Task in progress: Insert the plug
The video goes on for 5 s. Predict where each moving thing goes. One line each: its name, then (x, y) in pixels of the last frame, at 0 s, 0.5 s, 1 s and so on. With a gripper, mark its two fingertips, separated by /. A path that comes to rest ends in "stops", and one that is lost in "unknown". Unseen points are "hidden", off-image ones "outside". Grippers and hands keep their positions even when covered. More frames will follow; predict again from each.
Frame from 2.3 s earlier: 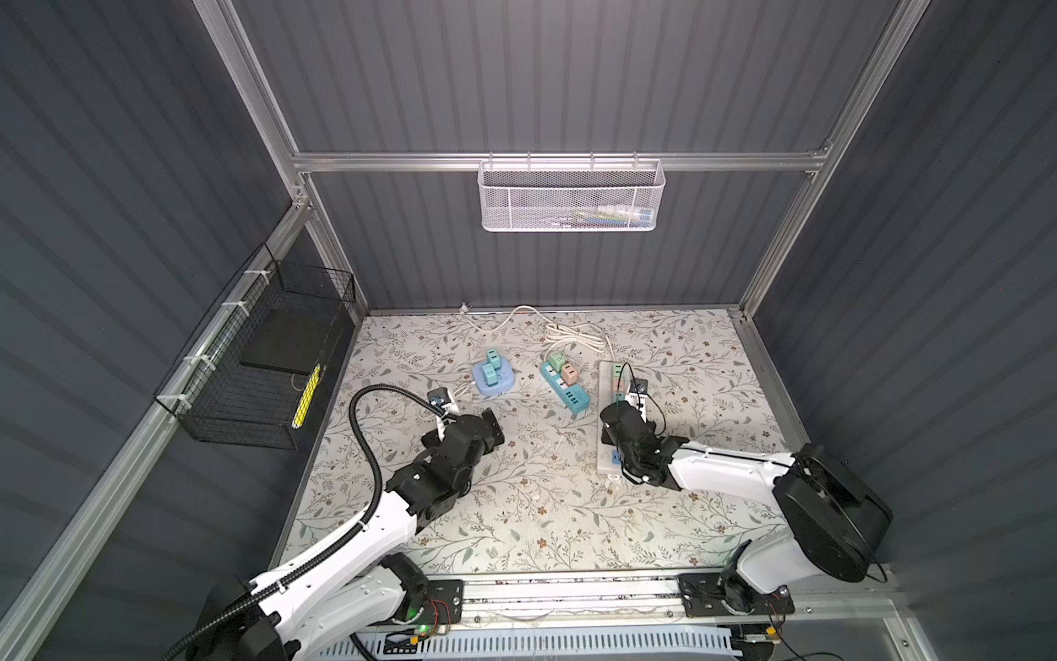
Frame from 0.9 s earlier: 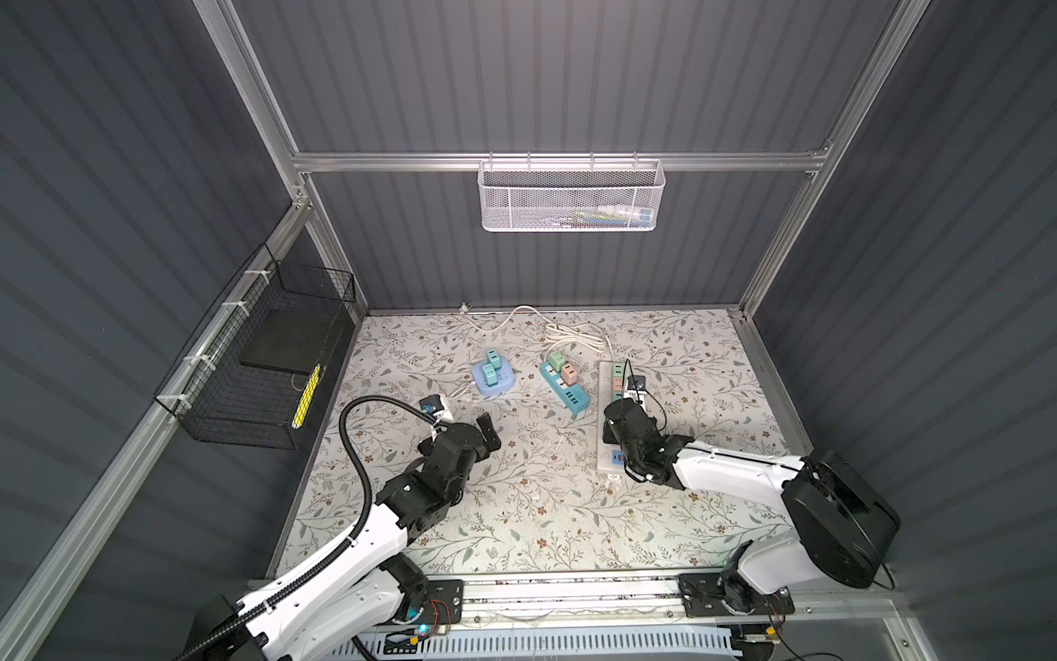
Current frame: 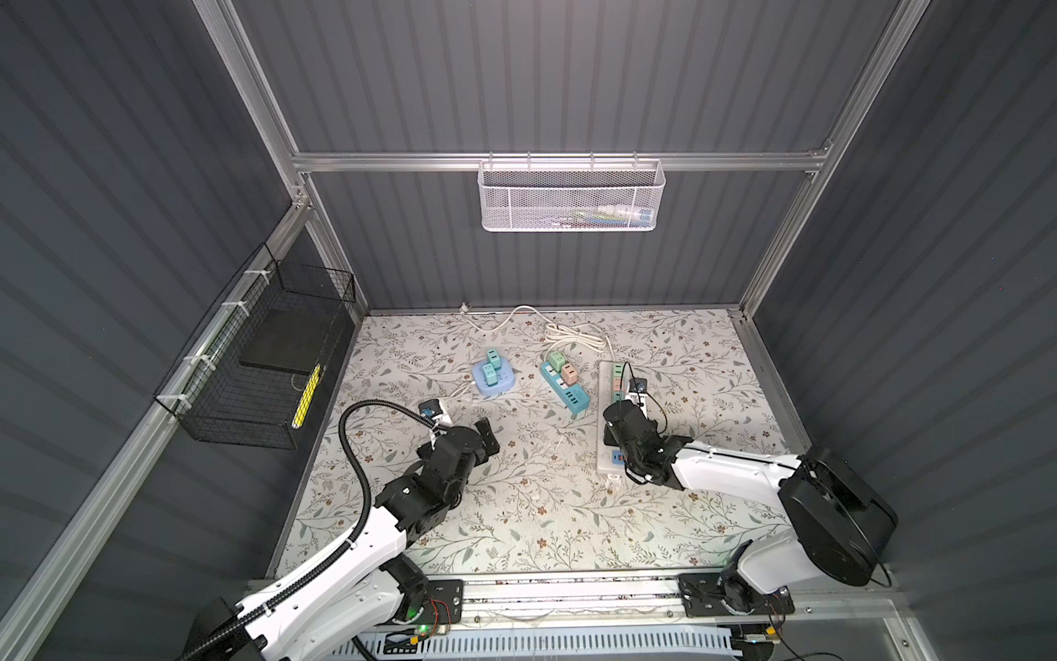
left gripper: (446, 416)/(482, 420) (445, 416)/(482, 419) (449, 421)/(486, 425) (456, 421)/(492, 425) (458, 421)/(496, 424) (455, 420)/(495, 423) (454, 420)/(494, 423) (454, 420)/(495, 423) (454, 420)/(495, 424) (455, 422)/(494, 427) (475, 423)/(505, 430)
right gripper: (608, 436)/(626, 431) (607, 436)/(625, 431) (611, 438)/(628, 431) (609, 442)/(625, 436) (606, 445)/(623, 438) (602, 445)/(619, 438) (596, 443)/(612, 436) (593, 442)/(609, 435) (588, 442)/(604, 435) (568, 449)/(579, 437) (557, 465)/(564, 446)

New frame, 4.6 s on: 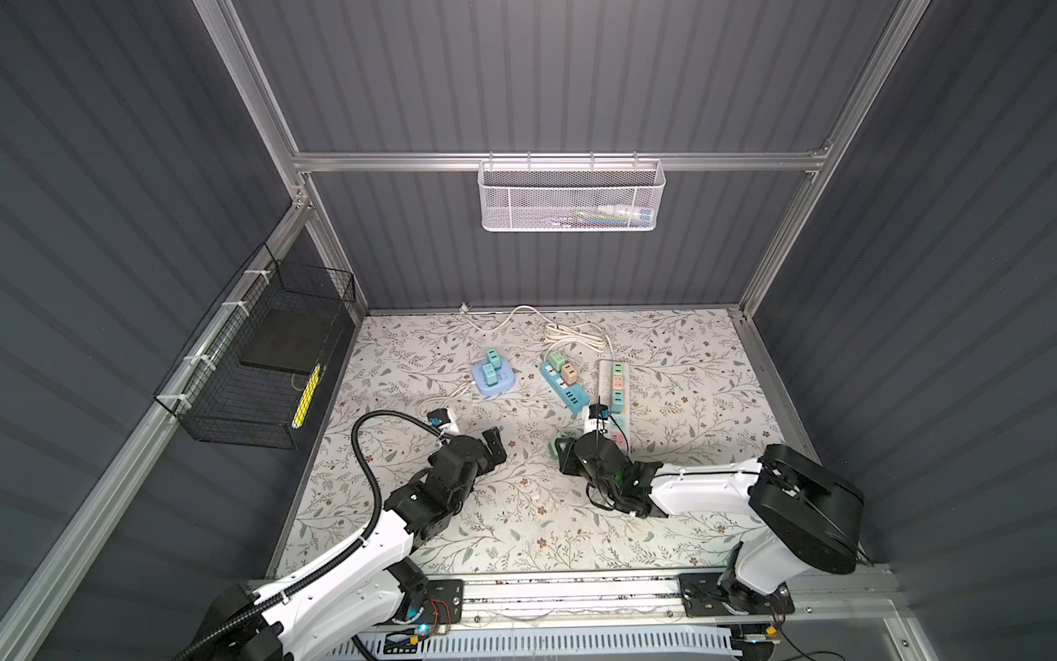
green plug adapter: (560, 448) (560, 460) (560, 463) (561, 464) (564, 469) hidden hidden hidden (565, 469) (578, 458) (583, 453)
left gripper: (456, 423)/(494, 428) (482, 423)/(509, 431) (538, 445)/(549, 453) (545, 452)/(556, 458) (546, 459)/(557, 465) (554, 470)/(570, 479) (554, 475)/(571, 485) (552, 475)/(567, 485) (556, 467)/(569, 479) (572, 452)/(583, 468) (575, 447)/(588, 462)
right gripper: (558, 454)/(566, 440) (557, 468)/(563, 449) (601, 434)/(600, 411) (643, 430)/(638, 407) (643, 432)/(638, 410) (650, 435)/(644, 414) (652, 436)/(646, 415) (651, 440)/(646, 418) (640, 448)/(634, 431) (608, 454)/(601, 438) (588, 457)/(583, 443)

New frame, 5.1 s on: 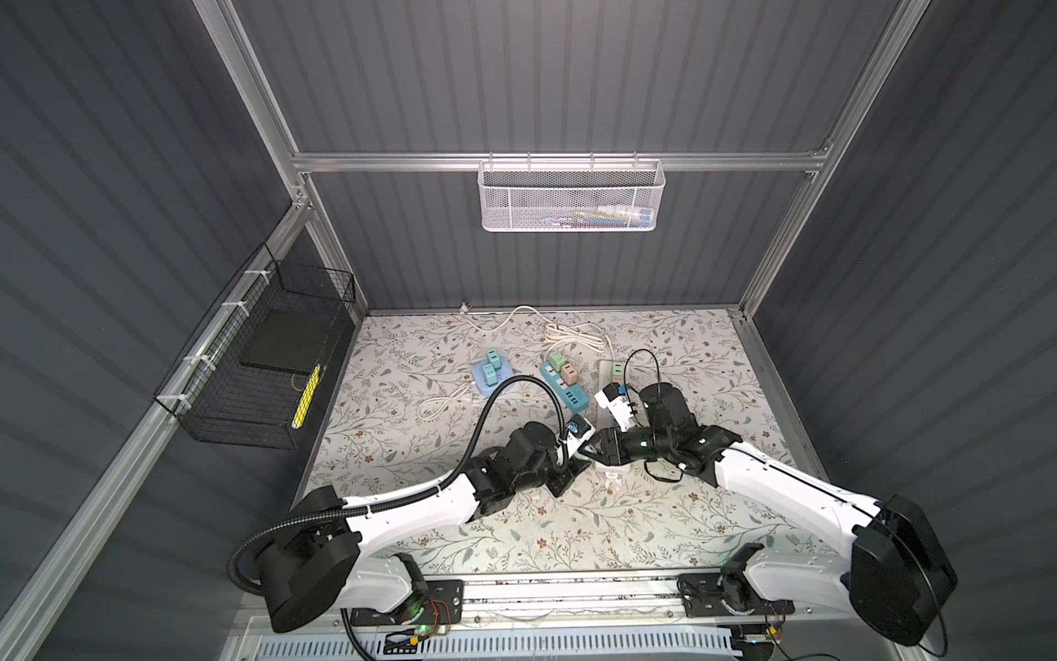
green plug adapter: (583, 453) (593, 440) hidden hidden hidden hidden hidden hidden (616, 431) stops
left gripper: (575, 446)/(588, 461) (561, 430)/(583, 454) (532, 432)/(557, 448) (502, 434)/(532, 442) (492, 433)/(524, 439) (485, 432)/(519, 435) (482, 429)/(515, 432) (477, 418)/(511, 421) (472, 407)/(507, 410) (459, 408)/(491, 413) (445, 410)/(475, 415)
right gripper: (585, 458)/(580, 445) (591, 448)/(590, 433) (599, 445)/(604, 431) (606, 442)/(618, 430) (603, 441)/(620, 431) (600, 442)/(618, 431) (601, 443)/(617, 429) (609, 443)/(619, 425) (618, 443)/(621, 420) (644, 432)/(646, 407) (669, 422)/(672, 394)

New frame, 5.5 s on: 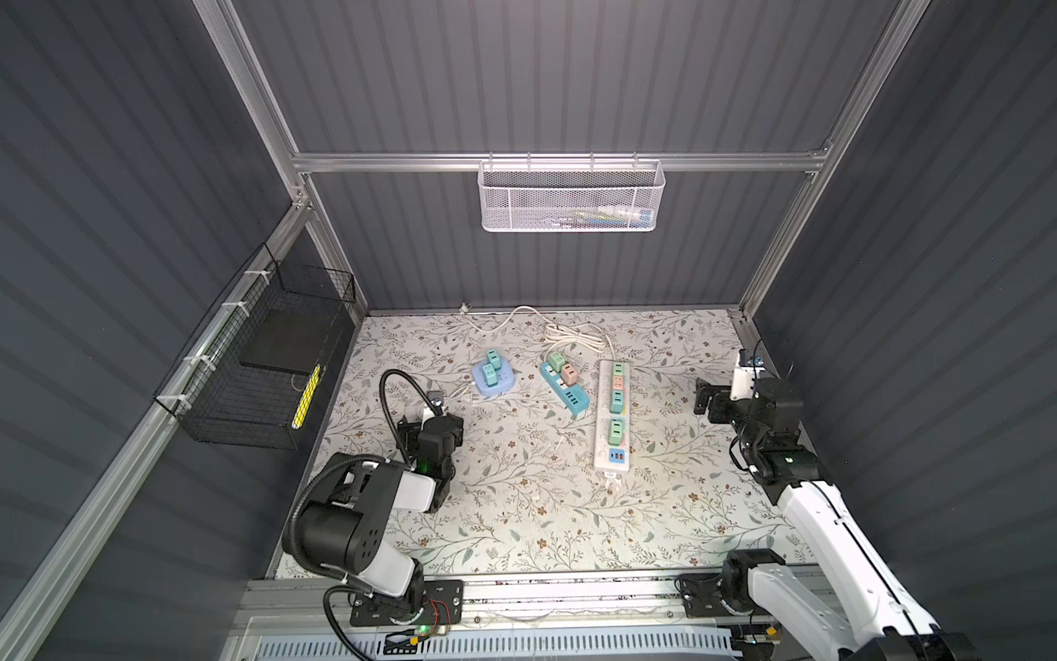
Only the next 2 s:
left gripper: (431, 411)/(459, 418) (423, 399)/(452, 406) stops
right gripper: (695, 411)/(697, 382) (686, 433)/(687, 405) (685, 410)/(690, 382) stops

